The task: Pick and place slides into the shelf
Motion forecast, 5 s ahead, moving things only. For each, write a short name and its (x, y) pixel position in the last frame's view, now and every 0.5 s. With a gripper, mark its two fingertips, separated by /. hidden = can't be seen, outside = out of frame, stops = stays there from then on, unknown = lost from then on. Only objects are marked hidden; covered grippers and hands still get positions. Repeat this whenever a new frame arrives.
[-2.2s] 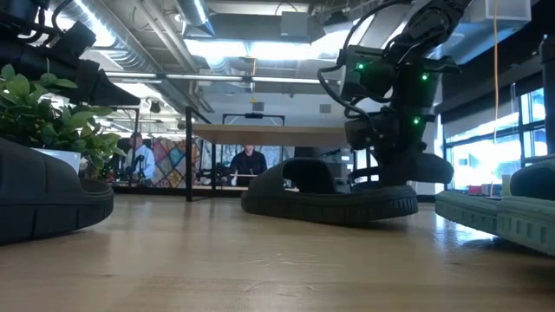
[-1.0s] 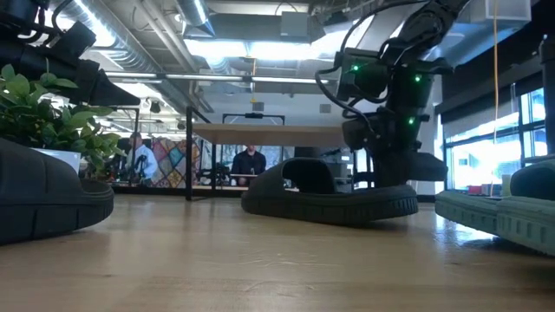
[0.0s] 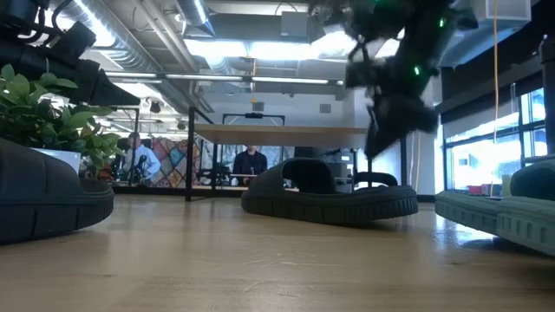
black slide sandal: (330, 196) (330, 196) (330, 196) (330, 196) (330, 196) (330, 196) (330, 197) (330, 192) (331, 187) (324, 164) (328, 154)
robot's right gripper: (368, 161)/(366, 156) (354, 109)/(354, 109) (360, 145)/(360, 144) (341, 136)/(340, 136) (338, 132)/(335, 128) (320, 139)/(314, 128) (309, 185)/(301, 163) (307, 184)/(302, 164) (304, 174)/(304, 173) (298, 162)/(298, 162) (317, 143)/(317, 143)

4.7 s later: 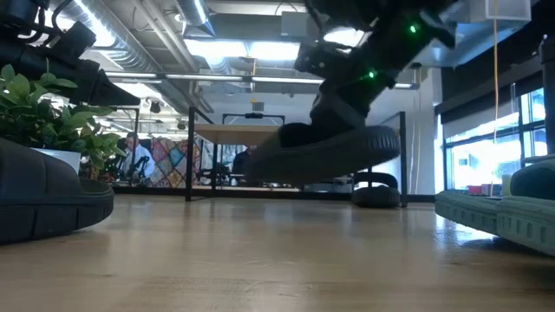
black slide sandal: (321, 154) (331, 154) (340, 177) (345, 179) (355, 179) (355, 183) (352, 191) stops
robot's right gripper: (300, 145)/(300, 145) (328, 150)/(328, 150) (346, 174)/(346, 174) (352, 177)/(352, 177) (360, 176)/(360, 176) (362, 179)/(363, 178) (359, 189)/(367, 182) (361, 176)/(371, 167) (374, 148)/(360, 152) (395, 180)/(376, 189) (371, 187)/(359, 191)

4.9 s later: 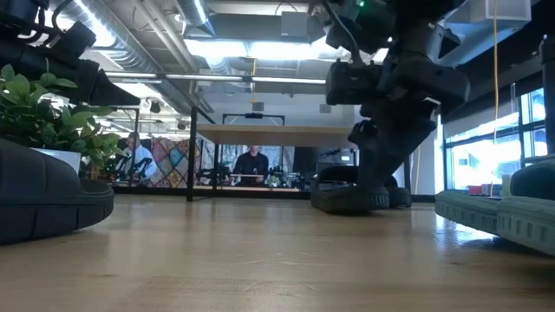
black slide sandal: (349, 192) (339, 190) (333, 190) stops
robot's right gripper: (374, 187)/(361, 191) (350, 189)/(345, 189) (352, 221)/(349, 216) (339, 215)/(339, 209) (338, 214)/(339, 206) (329, 194)/(330, 185) (355, 115)/(354, 111) (400, 88)/(390, 88) (504, 98)/(468, 97) outside outside

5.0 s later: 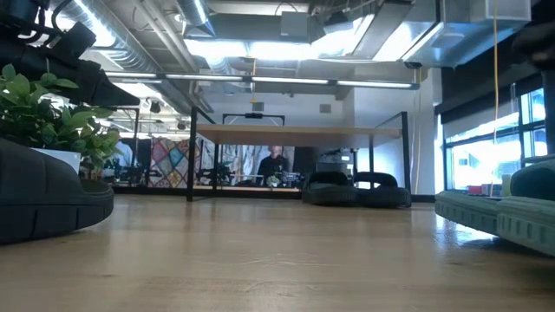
green slide sandal: (513, 205) (507, 205) (490, 205) (488, 204) (484, 200) (469, 182) (453, 163) (428, 139) (396, 110) (370, 89) (369, 101)
robot's right gripper: outside outside/(550, 168) (523, 188)/(474, 166) (520, 187)/(472, 165) (519, 185)/(471, 164) (500, 177)/(488, 172) (458, 167)/(458, 167) (387, 82)/(387, 82) (369, 49)/(370, 49) (374, 86)/(374, 86) (367, 114)/(368, 114)

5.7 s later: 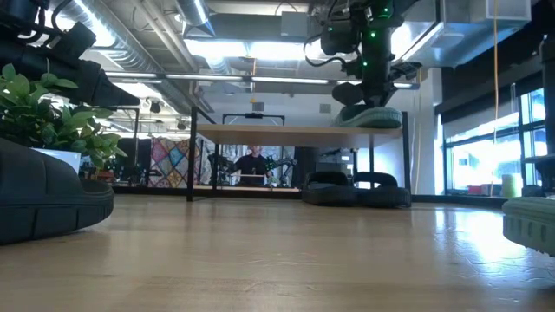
green slide sandal: (534, 225) (534, 225) (534, 225) (534, 225) (534, 225) (534, 226) (529, 229) (517, 235) (515, 237) stops
robot's right gripper: (373, 117)/(376, 116) (369, 119)/(379, 115) (361, 100)/(376, 95) (403, 68)/(398, 75) outside outside outside outside outside/(534, 173) outside/(536, 180) outside/(523, 176)

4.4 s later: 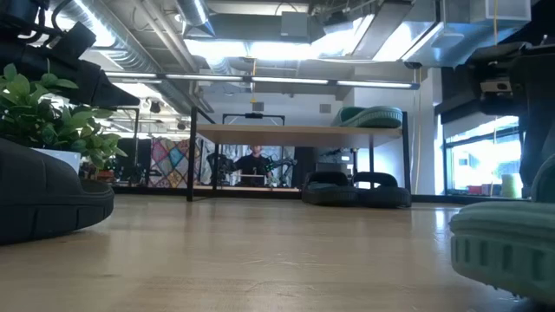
green slide sandal: (517, 241) (517, 241) (514, 238) (501, 229) (477, 190) (438, 87) (366, 7) (317, 43) (312, 72) (314, 92) (316, 110)
robot's right gripper: outside/(536, 180) outside/(529, 177) outside/(524, 173) outside (539, 187)/(539, 187) (442, 70)/(442, 70) outside (320, 36)/(320, 36) (318, 77)/(318, 77) (324, 99)/(324, 99) (323, 105)/(326, 105)

